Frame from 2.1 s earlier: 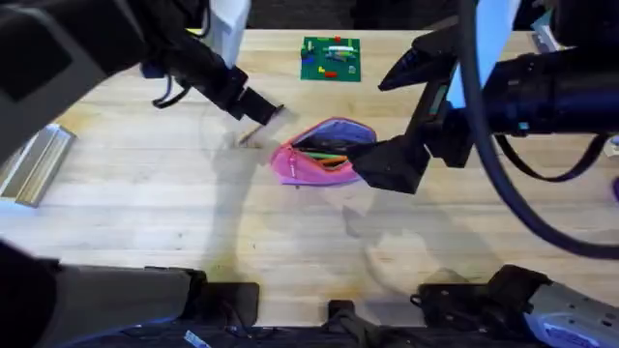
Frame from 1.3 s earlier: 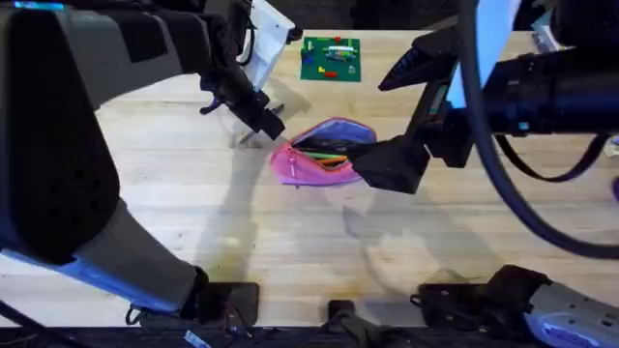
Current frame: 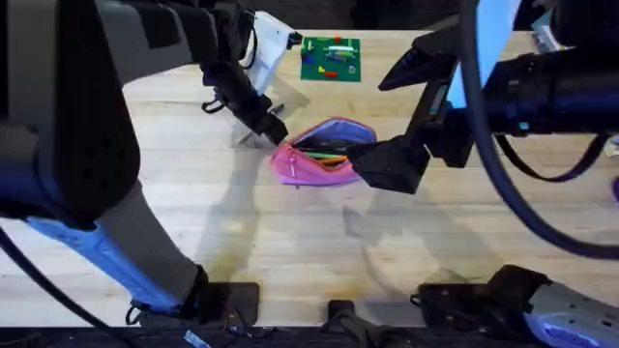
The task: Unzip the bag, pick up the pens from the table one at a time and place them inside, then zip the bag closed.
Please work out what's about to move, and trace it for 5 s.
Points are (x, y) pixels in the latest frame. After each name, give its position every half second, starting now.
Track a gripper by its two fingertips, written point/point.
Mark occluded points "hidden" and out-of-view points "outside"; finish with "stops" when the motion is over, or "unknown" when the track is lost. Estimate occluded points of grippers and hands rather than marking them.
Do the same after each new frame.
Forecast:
tan pen with black tip: (261, 125) (261, 125) (266, 128) (266, 128) (264, 102) (289, 86) (348, 114) (349, 134) (337, 147) (331, 145) hidden
robot's left gripper: (250, 119)/(277, 139) (250, 119)/(276, 139) (261, 129)/(262, 130) (262, 127)/(262, 127) (258, 103)/(258, 103) (287, 87)/(287, 87) (342, 118)/(342, 118) (347, 135)/(347, 135) (327, 150)/(327, 150) (314, 139)/(328, 158) (309, 134)/(335, 168)
robot's right gripper: (346, 144)/(377, 86) (346, 144)/(377, 86) (346, 144)/(377, 86) (346, 144)/(377, 86) (347, 144)/(378, 86) (382, 165)/(416, 97) (408, 189)/(441, 116) stops

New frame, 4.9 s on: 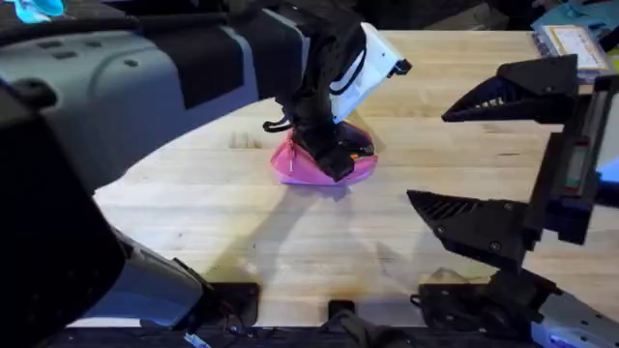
robot's left gripper: (308, 135)/(334, 168) (299, 118)/(329, 156) (269, 120)/(300, 157) (231, 138)/(265, 175) (230, 141)/(263, 177) (221, 131)/(248, 172) (235, 133)/(248, 177) (246, 136)/(252, 177) stops
robot's right gripper: (408, 189)/(441, 116) (408, 189)/(442, 117) (408, 189)/(442, 117) (408, 190)/(442, 118) (409, 192)/(442, 121) (398, 194)/(429, 130) (370, 171)/(409, 127) (333, 165)/(374, 133) (299, 166)/(345, 147) (279, 164)/(337, 155) (276, 159)/(335, 153)

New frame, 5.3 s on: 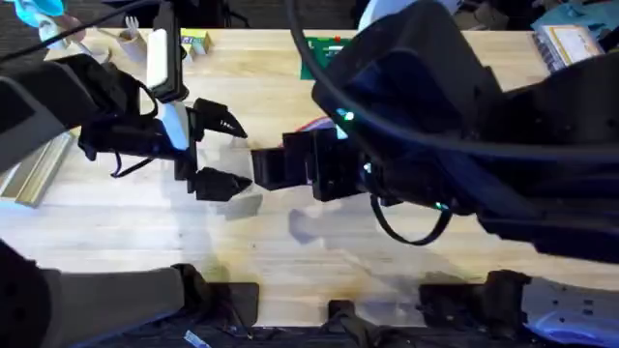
robot's left gripper: (246, 135)/(253, 177) (246, 135)/(253, 177) (246, 135)/(253, 177) (246, 135)/(253, 177) (246, 135)/(253, 177) (246, 135)/(253, 177) (246, 135)/(253, 177) (246, 135)/(253, 177) (247, 133)/(254, 175) (260, 130)/(267, 167) (285, 124)/(289, 163)
robot's right gripper: (276, 159)/(335, 153) (259, 161)/(316, 156) (250, 166)/(304, 160) (249, 166)/(299, 161) (260, 155)/(298, 154) (279, 147)/(292, 147) (285, 147)/(285, 147) (284, 141)/(284, 141) stops

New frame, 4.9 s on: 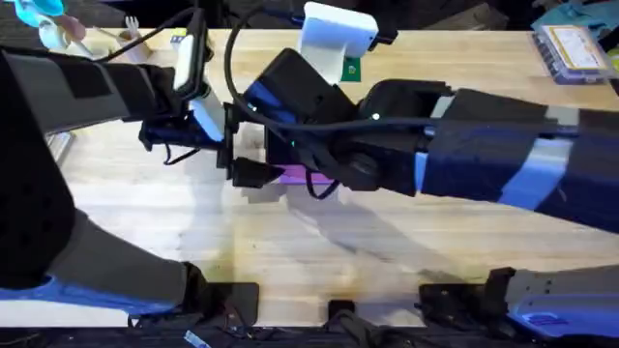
robot's left gripper: (283, 126)/(286, 166) (287, 129)/(292, 162) (288, 147)/(288, 147) (288, 147)/(288, 147) (287, 146)/(287, 147) (283, 132)/(289, 167) (254, 116)/(264, 156) (233, 114)/(248, 154) stops
robot's right gripper: (284, 136)/(284, 136) (284, 135)/(284, 135) (289, 131)/(289, 131) (288, 125)/(315, 124) (290, 123)/(345, 116) (293, 126)/(347, 117) (284, 149)/(337, 132) (268, 169)/(324, 149) (269, 166)/(325, 153) (262, 168)/(317, 156) (261, 171)/(315, 162)

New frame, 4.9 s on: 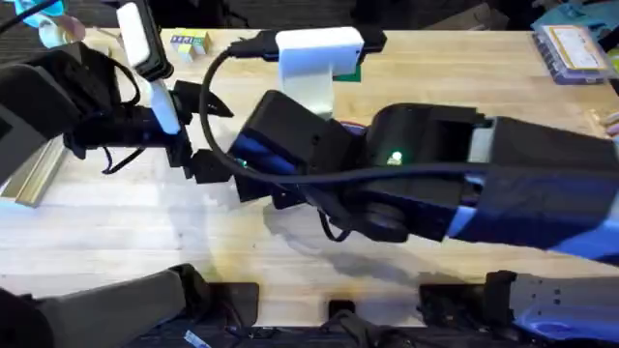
robot's right gripper: (261, 172)/(314, 162) (263, 168)/(316, 160) (258, 160)/(309, 154) (266, 152)/(314, 151) (269, 152)/(310, 153) (278, 153)/(304, 153) (288, 148)/(298, 148) (291, 147)/(291, 147) (290, 128)/(290, 128) (288, 133)/(288, 133) (261, 160)/(315, 148)

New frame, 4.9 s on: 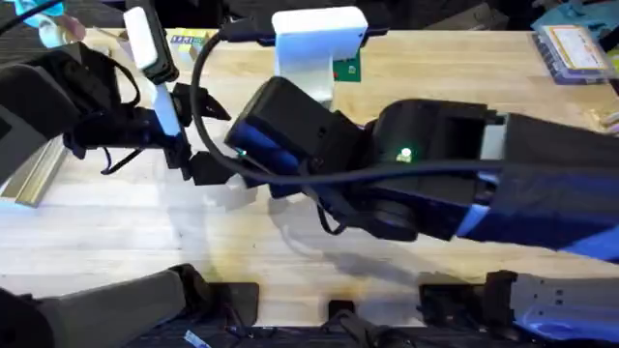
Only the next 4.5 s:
robot's right gripper: (263, 156)/(307, 147) (261, 171)/(316, 158) (260, 173)/(315, 159) (257, 175)/(310, 162) (258, 162)/(309, 159) (252, 159)/(300, 157) (261, 142)/(305, 144) (271, 145)/(298, 146) (279, 148)/(289, 148) (284, 148)/(284, 148)

